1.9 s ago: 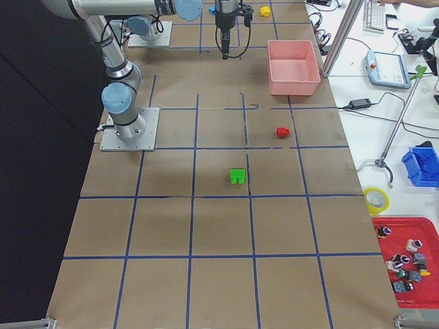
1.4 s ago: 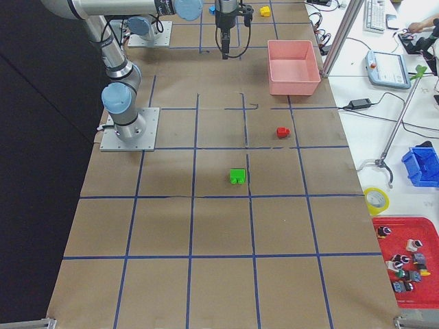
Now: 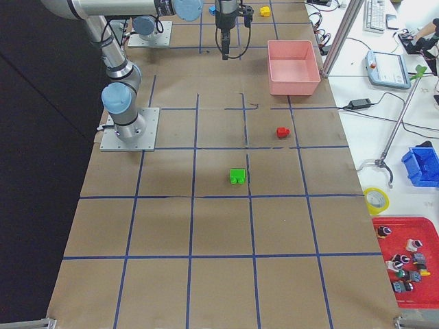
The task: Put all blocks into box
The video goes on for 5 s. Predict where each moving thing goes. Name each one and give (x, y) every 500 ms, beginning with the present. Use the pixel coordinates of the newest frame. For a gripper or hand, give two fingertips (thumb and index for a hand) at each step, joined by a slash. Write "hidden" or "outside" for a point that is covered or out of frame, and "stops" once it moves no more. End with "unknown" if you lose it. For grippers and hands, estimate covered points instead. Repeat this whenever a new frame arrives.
robot's left gripper: outside outside outside outside outside outside outside outside/(222, 2) (218, 3)/(226, 7) (217, 7)/(224, 12) (216, 7)/(222, 12)
robot's right gripper: (226, 46)/(225, 60) (227, 56)/(228, 68) (226, 76)/(228, 90) (224, 103)/(222, 121) (236, 137)/(233, 156) (242, 158)/(237, 176) (248, 149)/(245, 168) (240, 153)/(237, 171) (235, 159)/(234, 177) (238, 165)/(238, 183) (237, 166)/(237, 184)

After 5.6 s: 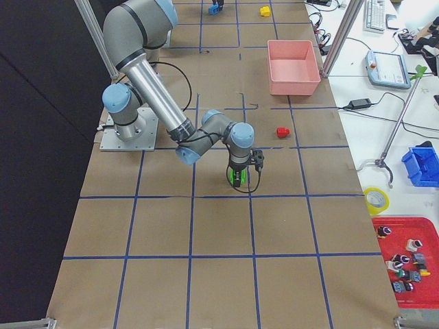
green block: (237, 176) (237, 176) (237, 176) (238, 176) (239, 174) (242, 158) (245, 142) (255, 118) (267, 93) (278, 68) (283, 59)
blue block: (215, 9) hidden hidden hidden hidden hidden (277, 6) (279, 23) (282, 41) (284, 60) (285, 63)
robot's left gripper: (216, 8)/(221, 11) (216, 8)/(221, 12) (217, 6)/(222, 9) outside outside outside (279, 3)/(280, 9) (286, 32)/(286, 38) (289, 41)/(290, 47) (294, 34)/(296, 42) (294, 7)/(297, 15)
robot's right gripper: (235, 168)/(235, 186) (236, 169)/(235, 185) (237, 170)/(236, 186) (236, 172)/(236, 186) (238, 172)/(238, 183) (236, 160)/(236, 172) (243, 140)/(244, 152) (260, 105)/(262, 116) (266, 76)/(268, 86) (277, 63)/(280, 73) (288, 50)/(291, 59)

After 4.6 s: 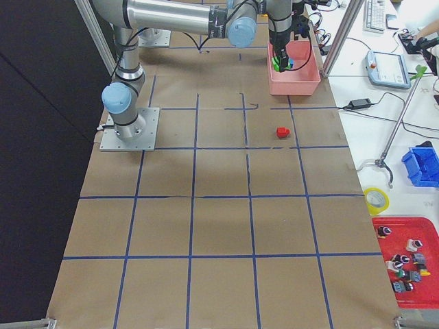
green block: (280, 64) (283, 58) (287, 52) (291, 46) (286, 67) (284, 76) (284, 76) (284, 76) (284, 76) hidden hidden
robot's left gripper: (295, 31)/(297, 40) (293, 2)/(296, 9) outside outside outside outside outside (270, 6)/(257, 5) (272, 7)/(260, 8) (272, 11)/(260, 11) (271, 13)/(258, 13)
robot's right gripper: (279, 61)/(282, 71) (290, 47)/(292, 57) (300, 37)/(301, 47) (290, 42)/(291, 51) (290, 42)/(291, 54) (290, 39)/(292, 52) (278, 41)/(281, 54) (273, 56)/(276, 69) (281, 78)/(284, 93) (280, 101)/(283, 115) (282, 115)/(287, 129)

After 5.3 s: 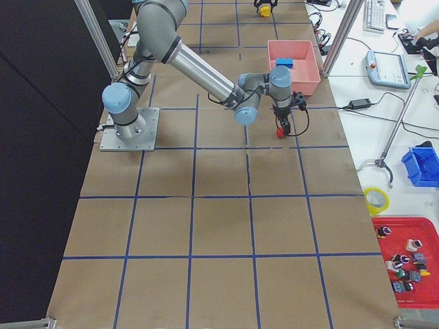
red block: (283, 132) (283, 132) (283, 132) (283, 132) (285, 130) (287, 129) (286, 119) (284, 102) (283, 88) (283, 76) (283, 64)
yellow block: (265, 12) (265, 11) (264, 11) (264, 11) hidden hidden hidden (296, 40) (295, 43) (294, 50) (293, 57)
robot's left gripper: (270, 14)/(258, 14) (269, 13)/(257, 14) (268, 14)/(258, 14) (268, 13)/(260, 13) outside/(265, 0) outside (293, 6)/(283, 9) (299, 31)/(289, 33) (299, 45)/(289, 47) (301, 33)/(287, 38) (294, 2)/(280, 6)
robot's right gripper: (281, 120)/(286, 134) (279, 125)/(283, 139) (281, 125)/(284, 140) (281, 125)/(284, 140) (279, 126)/(282, 140) (280, 131)/(281, 136) (284, 121)/(286, 127) (280, 102)/(282, 108) (276, 86)/(277, 92) (275, 80)/(276, 85) (278, 64)/(279, 70)

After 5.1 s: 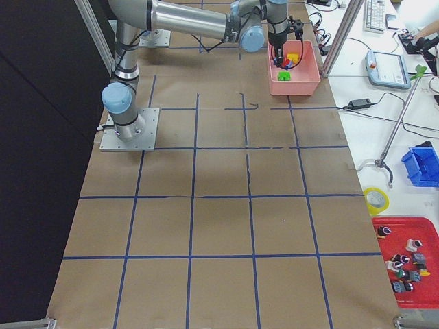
red block: (283, 62) (290, 48) (295, 44) (294, 49) (289, 58) (284, 68) stops
person's hand: (417, 40)/(414, 40) (417, 40)/(414, 40) (417, 40)/(414, 40) (417, 40)/(414, 40) (417, 40)/(414, 40) (417, 40)/(414, 40) (417, 40)/(414, 40) (417, 40)/(414, 40) (417, 40)/(413, 39) (414, 39)/(409, 38) (412, 38)/(405, 36)
robot's left gripper: outside/(278, 1) outside outside outside outside outside outside stops
robot's right gripper: (279, 61)/(280, 67) (286, 48)/(286, 53) (292, 42)/(293, 47) (292, 37)/(294, 50) (290, 36)/(292, 49) (282, 34)/(286, 46) (269, 35)/(274, 47) (239, 38)/(243, 50) (225, 42)/(228, 54) (222, 45)/(223, 58) (221, 45)/(223, 58)

